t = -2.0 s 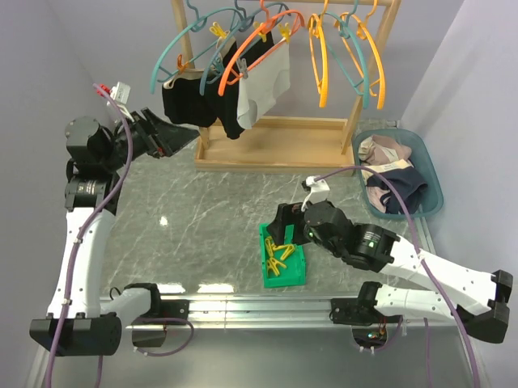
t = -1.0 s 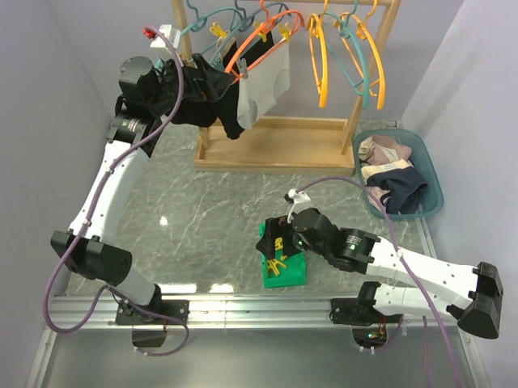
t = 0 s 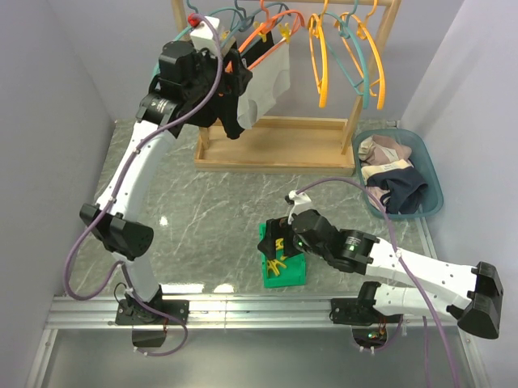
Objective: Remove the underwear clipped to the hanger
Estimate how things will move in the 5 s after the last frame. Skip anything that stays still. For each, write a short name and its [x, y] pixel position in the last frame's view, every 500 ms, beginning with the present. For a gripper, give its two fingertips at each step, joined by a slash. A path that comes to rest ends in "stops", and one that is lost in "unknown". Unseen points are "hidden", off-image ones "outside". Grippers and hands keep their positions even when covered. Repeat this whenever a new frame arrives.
orange hanger: [261, 44] [263, 44] [265, 43] [266, 44] [260, 51] [260, 74] [247, 117] [235, 161] [230, 166] [230, 168] [236, 170]
white underwear: [263, 85] [265, 85] [267, 84] [266, 86] [259, 94] [261, 123] [249, 162] [237, 202] [231, 207] [231, 210] [240, 211]
gray clothespin: hidden hidden [250, 70] [250, 74] [245, 87] [239, 114] [223, 155] [212, 193] [208, 198] hidden hidden
yellow clothespin: [285, 32] [283, 30] [283, 28] [282, 30] [275, 41] [278, 65] [267, 108] [255, 154] hidden [252, 162] [260, 164]
robot's left gripper: [225, 67]/[251, 74] [236, 80]/[252, 86] [241, 76]/[244, 77] [251, 75]/[254, 76] [239, 80]/[243, 81] [231, 121]/[234, 123] [212, 176]/[215, 177] [204, 201]/[206, 202] [200, 206]/[203, 208] stops
robot's right gripper: [259, 246]/[283, 238] [258, 246]/[282, 239] [258, 246]/[282, 239] [258, 246]/[282, 239] [258, 246]/[282, 239] [257, 246]/[281, 239] [256, 254]/[275, 241] [231, 217]/[249, 202] [207, 197]/[227, 185] [199, 198]/[221, 185] [207, 198]/[212, 196]

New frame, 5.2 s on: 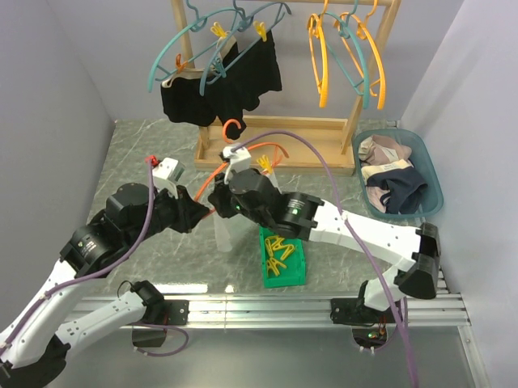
orange hanger: [240, 171] [249, 181] [247, 177] [228, 166] [229, 168] [231, 171] stops
white underwear: [244, 210] [253, 221] [249, 218] [228, 206] [229, 209] [230, 211] [231, 213] stops
gray clothespin: hidden hidden hidden [223, 185] hidden hidden hidden hidden hidden hidden [247, 197]
yellow clothespin: [265, 164] [283, 183] [276, 180] [246, 164] [245, 166] stops
robot's left gripper: [203, 207]/[206, 208] [215, 207]/[218, 208] [213, 193]/[216, 193] [202, 189]/[206, 189] [202, 196]/[206, 196] [209, 199]/[213, 200] [212, 201]/[216, 202] stops
robot's right gripper: [212, 197]/[215, 195] [234, 198]/[237, 197] [236, 197]/[253, 195] [229, 184]/[255, 183] [209, 191]/[236, 194] [220, 189]/[241, 197] [228, 191]/[242, 198] [234, 186]/[242, 191] [234, 187]/[242, 191] [240, 187]/[240, 187] [257, 183]/[257, 183]

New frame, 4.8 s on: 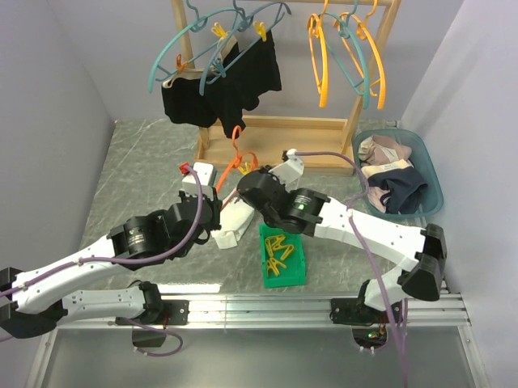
orange hanger: [234, 172] [231, 173] [234, 179] [236, 182] [238, 185] [243, 186] [244, 185] [244, 185] [242, 184] [243, 175] [240, 180]
white underwear: [235, 214] [234, 213] [240, 212] [243, 213] [246, 215] stops
gray clothespin: [236, 196] [266, 209] [283, 260] [275, 258] [269, 256] stops
yellow clothespin: [246, 170] [244, 170] [252, 176] [257, 180] [261, 183] hidden hidden hidden [274, 195] [265, 181] [252, 190]
robot's left gripper: [216, 201]/[219, 201] [210, 200]/[214, 200] [209, 208]/[212, 209] [207, 209]/[210, 210] [207, 214]/[210, 215] [212, 215]/[215, 217] [213, 214]/[216, 215] [211, 210]/[214, 211] [208, 202]/[212, 203] [210, 195]/[213, 195] [220, 198]/[224, 198]
robot's right gripper: [246, 184]/[246, 184] [268, 197]/[268, 197] [283, 247]/[288, 247] [272, 229]/[294, 228] [267, 188]/[289, 184] [257, 178]/[277, 175] [266, 180]/[280, 181] [275, 181]/[276, 181] [281, 192]/[281, 193] [277, 188]/[290, 202] [249, 167]/[271, 174]

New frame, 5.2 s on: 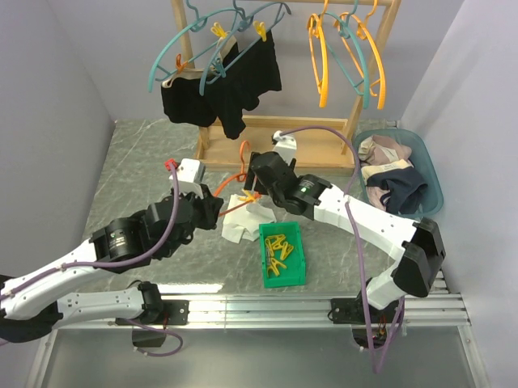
orange hanger: [239, 183] [230, 179] [220, 175] [205, 168] [204, 161] [213, 156] [225, 155] [230, 154] [227, 156] stops
white underwear: [246, 219] [246, 215] [247, 210] [247, 202] [234, 195] [246, 191] [252, 191] [245, 185] [247, 188] [250, 191] [252, 193]
yellow clothespin: [248, 196] [251, 186] [252, 174] [239, 162] [232, 155] [244, 149] [261, 147] [265, 146] [255, 151] [250, 154] hidden
robot's left gripper: [217, 199]/[220, 199] [211, 197]/[215, 197] [180, 199]/[183, 200] [156, 201]/[158, 202] [174, 190]/[177, 190] [173, 182]/[176, 183] [180, 184]/[183, 184] [185, 183]/[187, 183] [195, 185]/[198, 185] stops
robot's right gripper: [249, 176]/[272, 179] [262, 186]/[284, 189] [272, 175]/[290, 181] [279, 181]/[295, 186] [259, 184]/[274, 184] [236, 197]/[259, 193] [253, 188]/[253, 188] [228, 182]/[243, 182] [235, 184]/[254, 182] [238, 160]/[261, 159] [228, 171]/[252, 169]

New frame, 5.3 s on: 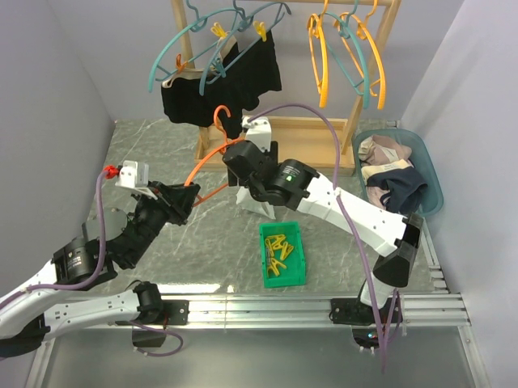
orange hanger: [226, 158] [225, 159] [225, 160] [230, 162] [232, 161] [233, 160] [234, 159] [232, 158] [234, 166] [232, 168] [195, 175]
white underwear: [254, 195] [254, 196] [251, 198] [255, 199] [261, 201] [262, 200] [258, 203] [252, 205] [248, 214] [245, 215] [235, 211]
yellow clothespin: hidden hidden hidden hidden [267, 168] [262, 168] [258, 169] [252, 171] [251, 181] [243, 182] [219, 180]
robot's left gripper: [195, 184]/[198, 185] [196, 183]/[199, 183] [195, 183]/[198, 183] [195, 183]/[198, 183] [191, 176]/[194, 176] [197, 175]/[199, 175] [196, 172]/[199, 171] [193, 170]/[196, 169] [207, 181]/[210, 181] [201, 184]/[204, 184] [157, 194]/[160, 194]
robot's right gripper: [236, 169]/[262, 167] [240, 165]/[266, 163] [245, 162]/[268, 163] [259, 164]/[261, 164] [272, 167]/[274, 168] [266, 165]/[268, 166] [263, 168]/[264, 168] [256, 169]/[258, 169] [231, 156]/[243, 161] [244, 178]/[263, 180] [259, 191]/[277, 188]

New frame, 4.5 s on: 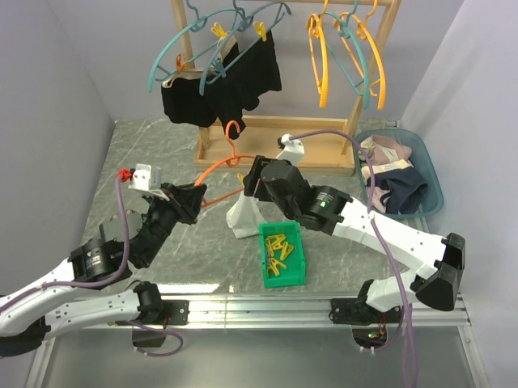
orange hanger: [231, 168] [193, 175] [193, 193] [195, 209] [198, 205] [200, 202] [203, 200] [211, 194] [222, 184] [229, 180] [234, 176]
white underwear: [245, 215] [235, 211] [236, 232] [239, 253] [242, 253] [241, 251] [240, 248] [240, 242] [242, 235] stops
yellow clothespin: [243, 182] [218, 180] [222, 200] [228, 219] [229, 215] [231, 212] [234, 210] [240, 204] [243, 196] [243, 193] [246, 189]
robot's left gripper: [201, 184]/[204, 185] [149, 195]/[151, 195] [122, 218]/[123, 220] [136, 221]/[137, 223] [142, 218]/[143, 220] [143, 217]/[144, 219] [142, 212]/[143, 214] [149, 208]/[150, 209] [169, 200]/[170, 201] [176, 198]/[177, 198] [186, 198]/[188, 199]
robot's right gripper: [245, 179]/[264, 181] [258, 192]/[277, 188] [245, 230]/[252, 211] [237, 234]/[242, 213] [225, 233]/[228, 212] [224, 221]/[225, 215] [228, 214]/[230, 209] [236, 206]/[238, 201] [237, 196]/[240, 193] [234, 196]/[238, 193] [241, 186]/[245, 185]

